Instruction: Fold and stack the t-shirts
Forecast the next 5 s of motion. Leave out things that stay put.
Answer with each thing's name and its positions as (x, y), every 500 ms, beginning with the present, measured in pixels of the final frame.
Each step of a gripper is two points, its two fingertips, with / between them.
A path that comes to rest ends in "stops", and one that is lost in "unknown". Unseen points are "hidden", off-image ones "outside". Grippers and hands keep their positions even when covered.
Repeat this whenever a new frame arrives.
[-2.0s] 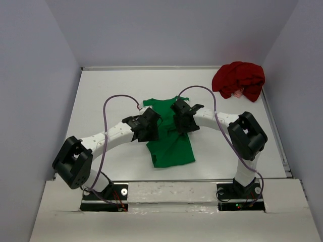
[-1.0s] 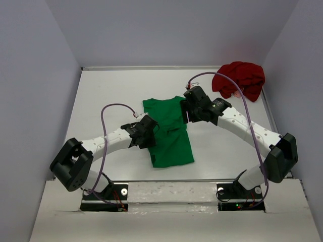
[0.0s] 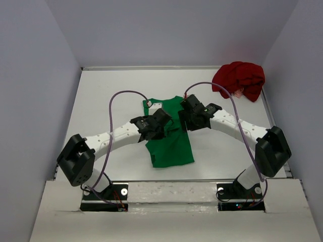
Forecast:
robot's left gripper: (160, 135)/(160, 135) (147, 142)/(155, 141) (148, 145)/(153, 145) (150, 143)/(150, 143) (151, 138)/(151, 138) (150, 141)/(155, 140) (152, 141)/(152, 141) (151, 143)/(153, 143) (151, 145)/(154, 144) (152, 144)/(154, 144) (153, 144)/(153, 144)

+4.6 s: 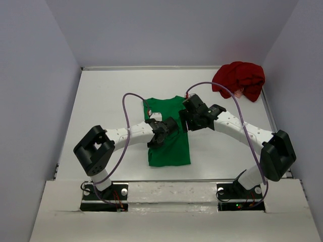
green t-shirt: (168, 132) (168, 132) (167, 131) (165, 130) (165, 130) (165, 130) (165, 130) (165, 130) (165, 130) (166, 128) (170, 125)
robot's left gripper: (151, 145)/(155, 145) (153, 143)/(153, 143) (152, 135)/(152, 135) (148, 128)/(148, 128) (141, 128)/(156, 127) (128, 129)/(145, 126) (142, 126)/(142, 126) (153, 130)/(153, 130) (156, 132)/(156, 132) (160, 129)/(160, 129) (166, 124)/(166, 124)
robot's right gripper: (184, 129)/(196, 126) (185, 130)/(197, 127) (187, 129)/(198, 126) (188, 128)/(200, 125) (187, 129)/(200, 126) (188, 142)/(199, 139) (185, 137)/(185, 137) (175, 133)/(175, 133) (176, 138)/(176, 138) (177, 136)/(177, 136) (181, 134)/(181, 134)

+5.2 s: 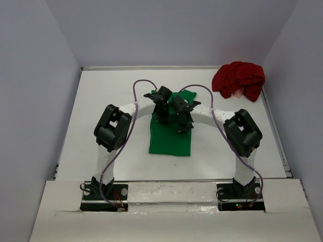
robot's left gripper: (167, 123)/(167, 123) (168, 123)/(168, 123) (170, 119)/(170, 119) (161, 119)/(172, 118) (157, 115)/(172, 115) (150, 138)/(165, 136) (153, 148)/(166, 145) (154, 148)/(167, 144) (158, 148)/(164, 147) (157, 149)/(164, 147) (160, 148)/(161, 148)
robot's right gripper: (183, 132)/(183, 132) (188, 127)/(188, 127) (189, 129)/(189, 129) (189, 127)/(191, 126) (189, 121)/(199, 118) (190, 144)/(201, 142) (185, 145)/(194, 145) (187, 142)/(197, 144) (188, 140)/(198, 142) (189, 142)/(199, 144) (189, 146)/(198, 148)

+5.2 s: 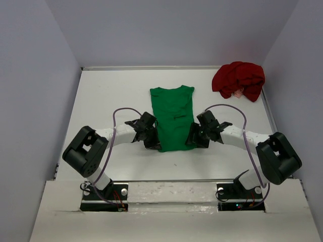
green t-shirt: (174, 119) (175, 120) (175, 120) (175, 120) (175, 120) (175, 120) (175, 120) (176, 125) (176, 129) (177, 131) (177, 121)
robot's left gripper: (161, 148)/(161, 148) (161, 148)/(161, 148) (158, 149)/(158, 149) (158, 149)/(158, 149) (159, 149)/(159, 149) (160, 149)/(160, 149) (160, 149)/(160, 149) (160, 150)/(160, 150) (164, 159)/(164, 159) (163, 160)/(163, 160) (164, 131)/(164, 131)
robot's right gripper: (186, 143)/(195, 146) (188, 149)/(188, 149) (181, 146)/(190, 149) (183, 151)/(191, 154) (191, 151)/(195, 152) (189, 150)/(194, 151) (191, 150)/(193, 151) (193, 150)/(193, 150) (199, 156)/(199, 156) (199, 156)/(199, 156) (195, 127)/(195, 127)

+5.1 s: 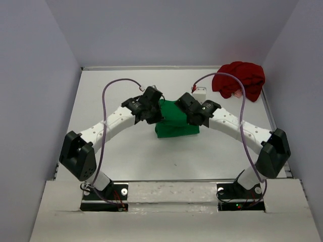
green t-shirt: (177, 119) (176, 112) (176, 111) (174, 110) (173, 110) (173, 110) (173, 110) (173, 110) (172, 109) (172, 109) (170, 112)
robot's left gripper: (162, 120)/(162, 120) (163, 99)/(163, 99) (162, 101)/(162, 101) (156, 109)/(156, 109) (145, 104)/(159, 101) (158, 95)/(158, 95) (167, 109)/(167, 109) (171, 102)/(171, 102) (167, 104)/(167, 104) (159, 101)/(159, 101) (152, 104)/(152, 104)
robot's right gripper: (195, 119)/(195, 119) (191, 97)/(191, 97) (187, 95)/(187, 95) (183, 95)/(195, 92) (183, 87)/(196, 84) (189, 90)/(189, 90) (187, 106)/(187, 106) (185, 108)/(185, 108) (184, 109)/(184, 109) (184, 114)/(184, 114) (183, 117)/(183, 117)

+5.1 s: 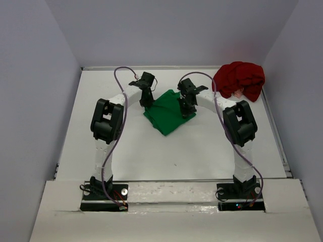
green t-shirt: (170, 112) (168, 115) (167, 116) (167, 116) (167, 116) (167, 116) (167, 116) (167, 116) (167, 112) (167, 108) (166, 107)
robot's left gripper: (149, 106)/(149, 106) (147, 109)/(147, 109) (148, 107)/(152, 106) (141, 100)/(155, 98) (153, 99)/(153, 99) (154, 107)/(154, 107) (157, 120)/(157, 120) (163, 126)/(163, 126) (164, 125)/(164, 125) (157, 117)/(157, 117) (152, 118)/(152, 118)
robot's right gripper: (183, 118)/(183, 118) (175, 135)/(175, 135) (163, 126)/(163, 126) (173, 111)/(173, 111) (179, 101)/(179, 101) (200, 100)/(200, 100) (204, 89)/(204, 89) (205, 90)/(205, 90) (206, 89)/(206, 89) (203, 90)/(203, 90) (190, 103)/(190, 103)

